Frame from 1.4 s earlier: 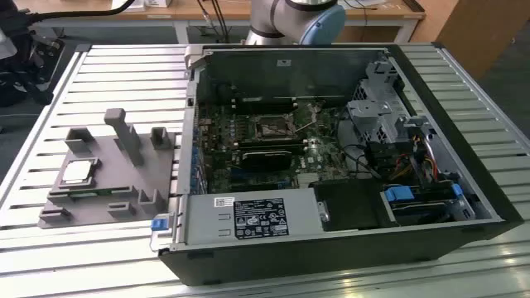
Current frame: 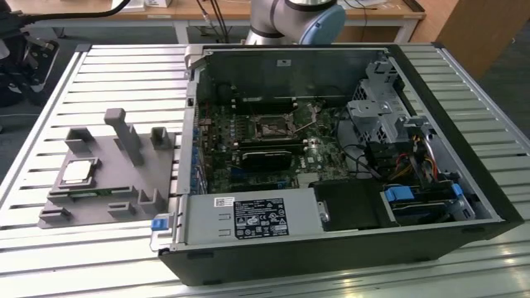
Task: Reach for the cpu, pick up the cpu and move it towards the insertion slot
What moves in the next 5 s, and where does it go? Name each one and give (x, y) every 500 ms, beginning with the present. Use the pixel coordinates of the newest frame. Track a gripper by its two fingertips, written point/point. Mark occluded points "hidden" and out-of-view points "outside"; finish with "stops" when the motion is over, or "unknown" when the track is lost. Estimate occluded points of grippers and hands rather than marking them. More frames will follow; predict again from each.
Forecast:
gripper: (43, 102)/(42, 102) (41, 105)/(40, 105) (41, 110)/(40, 110) (47, 116)/(36, 117) (54, 121)/(30, 122) (60, 125)/(25, 127) (66, 128)/(24, 131) (68, 133)/(26, 136) (71, 138)/(28, 141) (74, 142)/(30, 145) (77, 146)/(33, 149)

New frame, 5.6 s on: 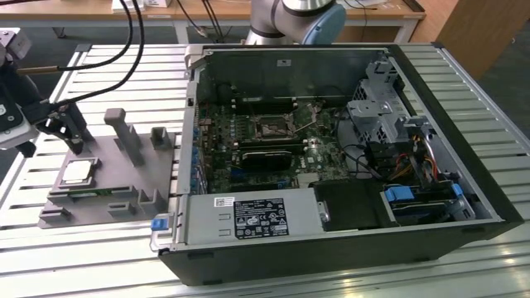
gripper: (78, 150)/(35, 153) (80, 153)/(37, 156) (82, 156)/(40, 159) (84, 159)/(43, 162) (85, 160)/(45, 163) (87, 162)/(47, 165) (89, 165)/(50, 168) (93, 166)/(55, 168) (95, 168)/(58, 171) (96, 169)/(59, 172) (95, 170)/(62, 173)

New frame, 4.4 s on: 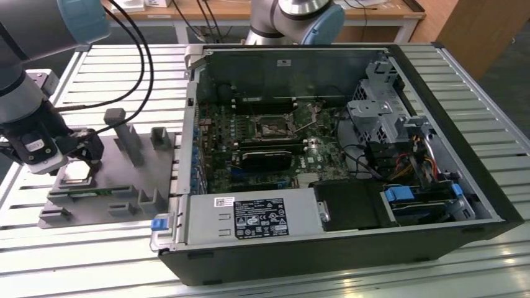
gripper: (96, 169)/(59, 171) (95, 170)/(62, 173) (94, 171)/(63, 173) (93, 171)/(65, 173) (93, 171)/(65, 173) (92, 171)/(66, 173) (91, 171)/(67, 173) (89, 168)/(65, 170) (87, 166)/(62, 168) stops

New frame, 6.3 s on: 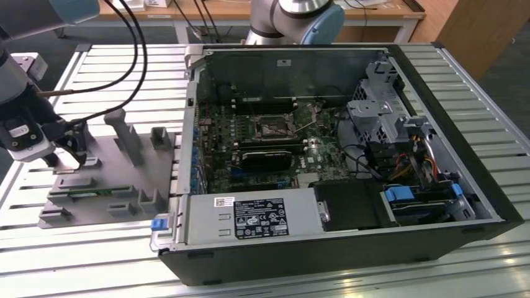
silver square CPU: (67, 161) (66, 159) (64, 157) (62, 156) (61, 154) (60, 153) (59, 152) (59, 151) stops
gripper: (83, 161)/(57, 163) (81, 159)/(56, 161) (80, 157)/(54, 159) (79, 156)/(53, 158) (78, 155)/(52, 156) (77, 153)/(50, 155) (76, 152)/(49, 154) (75, 151)/(48, 153) stops

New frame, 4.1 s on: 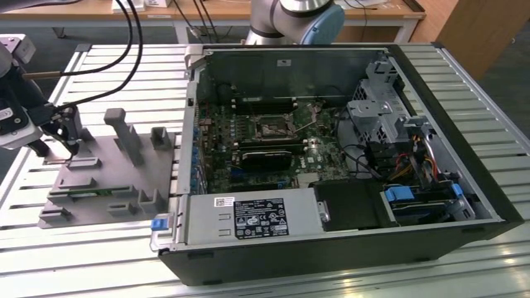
silver square CPU: (58, 151) (57, 149) (56, 148) (55, 147) (53, 146) (52, 145) (51, 144) (50, 143) (49, 142) (47, 140) (46, 138)
gripper: (75, 151)/(48, 153) (74, 150)/(47, 152) (72, 148)/(46, 150) (71, 147)/(44, 149) (70, 146)/(43, 147) (70, 145)/(42, 146) (69, 144)/(41, 145) (68, 143)/(40, 144) (67, 141)/(39, 143) (65, 139)/(37, 141) (64, 138)/(35, 139)

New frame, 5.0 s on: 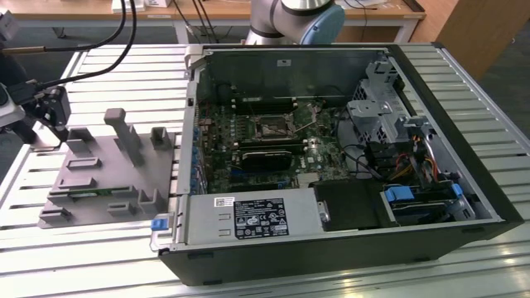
silver square CPU: (46, 138) (44, 137) (42, 135) (41, 133) (39, 131) (38, 130) (36, 128) (34, 126) (32, 124) (30, 122) (27, 119)
gripper: (64, 138)/(35, 139) (63, 136)/(34, 138) (61, 135)/(32, 136) (60, 133)/(31, 135) (58, 131)/(29, 133) (57, 129)/(27, 131) (55, 127)/(25, 129) (54, 125)/(23, 127) (52, 124)/(22, 125) (51, 122)/(20, 123) (48, 118)/(17, 120)

